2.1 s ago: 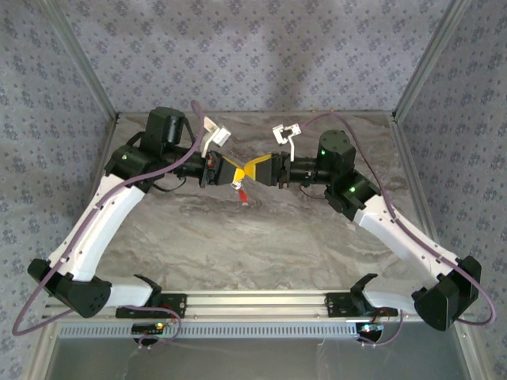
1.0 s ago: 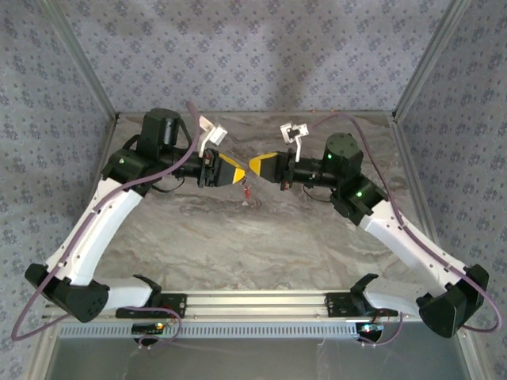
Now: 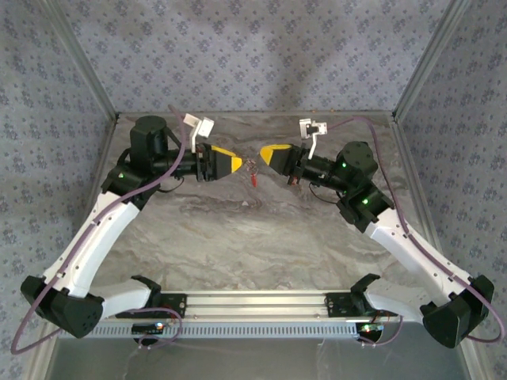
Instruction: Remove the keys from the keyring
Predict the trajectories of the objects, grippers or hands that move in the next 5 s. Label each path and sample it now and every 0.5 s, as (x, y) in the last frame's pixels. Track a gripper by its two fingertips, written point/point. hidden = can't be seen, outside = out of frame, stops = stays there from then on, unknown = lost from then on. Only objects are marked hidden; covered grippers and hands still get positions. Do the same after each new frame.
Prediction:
red key tag: (253, 180) (253, 181) (257, 182) (253, 179) (253, 185) (253, 192) (256, 197) (257, 199) (256, 182) (245, 166) (236, 159)
metal keyring: (250, 165) (251, 165) (252, 165) (250, 165) (251, 172) (252, 180) (254, 185) (254, 187) (255, 171) (246, 153) (239, 147)
silver key: (253, 164) (254, 162) (256, 160) (254, 160) (256, 169) (257, 179) (258, 182) (259, 181) (260, 168) (252, 150) (246, 143)
robot's left gripper: (236, 158)/(241, 162) (243, 160)/(246, 163) (246, 164)/(246, 164) (244, 162)/(244, 162) (245, 167)/(245, 167) (250, 180)/(250, 180) (250, 180)/(250, 181) (250, 180)/(250, 181) (227, 159)/(232, 163) (213, 149)/(220, 159) (221, 140)/(226, 153)
robot's right gripper: (262, 151)/(262, 151) (262, 151)/(262, 151) (262, 150)/(263, 150) (266, 153)/(268, 151) (279, 153)/(286, 149) (259, 176)/(263, 171) (260, 182)/(262, 179) (259, 182)/(259, 182) (264, 173)/(264, 172) (253, 148)/(253, 148) (249, 143)/(249, 143)

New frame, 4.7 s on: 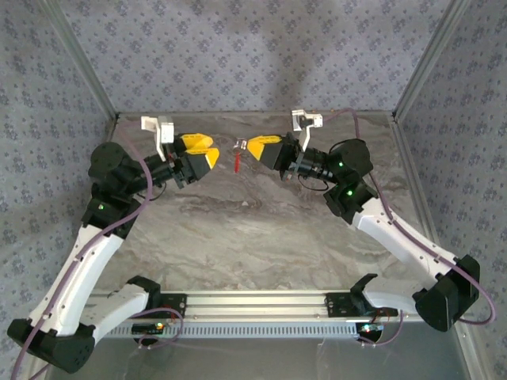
red key tag: (237, 162) (235, 156) (234, 150) (235, 150) (240, 158) (246, 165) (247, 167) (246, 166) (244, 165) (241, 163) (238, 161)
metal keyring: (239, 147) (240, 146) (240, 145) (240, 146) (241, 147) (243, 150) (244, 155) (245, 157) (244, 156) (243, 153) (242, 150)
silver key: (246, 144) (246, 143) (246, 141) (246, 141) (248, 144) (249, 150) (250, 156) (251, 158) (251, 156) (251, 153) (251, 150)
robot's left gripper: (212, 141)/(218, 151) (228, 142)/(231, 155) (234, 146)/(235, 153) (236, 150)/(236, 151) (238, 153)/(238, 153) (241, 155)/(241, 156) (242, 159)/(243, 160) (244, 163)/(244, 163) (246, 159)/(247, 166) (225, 152)/(233, 167) (225, 139)/(230, 150)
robot's right gripper: (249, 144)/(249, 144) (249, 142)/(249, 142) (248, 142)/(248, 142) (249, 141)/(249, 141) (252, 145)/(252, 145) (250, 151)/(250, 151) (252, 160)/(252, 160) (247, 166)/(248, 165) (251, 159)/(251, 159) (258, 154)/(258, 154) (253, 150)/(253, 150)

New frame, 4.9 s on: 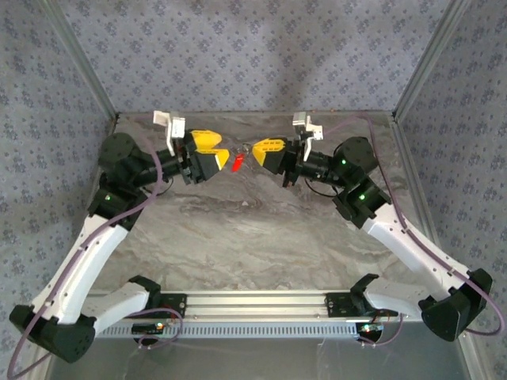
red key tag: (238, 161) (238, 161) (239, 161) (238, 161) (229, 169) (233, 168) (239, 168) (238, 171) (247, 168) (251, 171) (253, 176)
metal keyring: (242, 150) (242, 150) (242, 151) (241, 151) (231, 160) (235, 161) (244, 159) (245, 156) (248, 160) (251, 163) (254, 166)
silver key: (251, 149) (252, 152) (252, 156) (251, 158) (241, 168) (246, 166) (252, 162) (254, 162) (255, 162) (257, 164) (259, 165)
robot's left gripper: (221, 138)/(227, 152) (237, 143)/(239, 153) (240, 149)/(240, 149) (237, 144)/(237, 144) (234, 138)/(234, 138) (228, 140)/(233, 146) (242, 153)/(242, 159) (245, 159)/(245, 159) (245, 154)/(245, 160) (244, 156)/(244, 157) (232, 145)/(232, 146)
robot's right gripper: (254, 149)/(254, 149) (253, 151)/(253, 151) (256, 153)/(256, 153) (255, 160)/(255, 160) (240, 181)/(240, 180) (253, 168)/(254, 167) (256, 166)/(256, 166) (257, 165)/(257, 165) (258, 165)/(258, 165) stops

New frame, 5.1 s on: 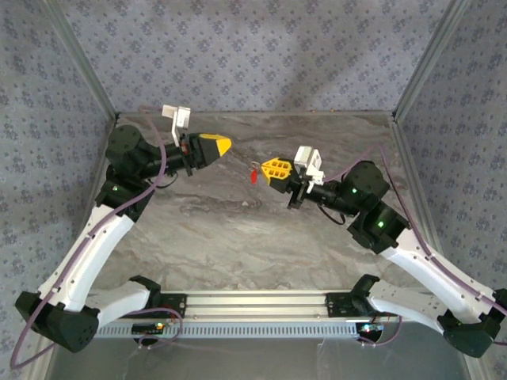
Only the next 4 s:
red key tag: (253, 177) (252, 175) (254, 174) (255, 171) (247, 165) (232, 185) (216, 206) (216, 214) (216, 214)
metal keyring: (254, 166) (252, 166) (252, 164) (251, 161) (246, 157) hidden hidden (216, 207) (216, 207)
silver key: (260, 165) (257, 165) (257, 163) (259, 162) (265, 161) hidden hidden hidden (287, 211)
robot's left gripper: (230, 142)/(230, 142) (244, 154)/(245, 162) (249, 163)/(249, 172) (250, 167)/(250, 168) (240, 154)/(240, 154) (224, 157)/(224, 157) (214, 199)/(217, 198) (197, 187)/(213, 181) (167, 190)/(193, 181)
robot's right gripper: (263, 168)/(263, 167) (260, 168)/(260, 168) (260, 164)/(260, 164) (260, 164)/(260, 163) (267, 165)/(268, 164) (277, 166)/(277, 166) (286, 190)/(286, 190) (289, 195)/(289, 195) (299, 182)/(324, 186)

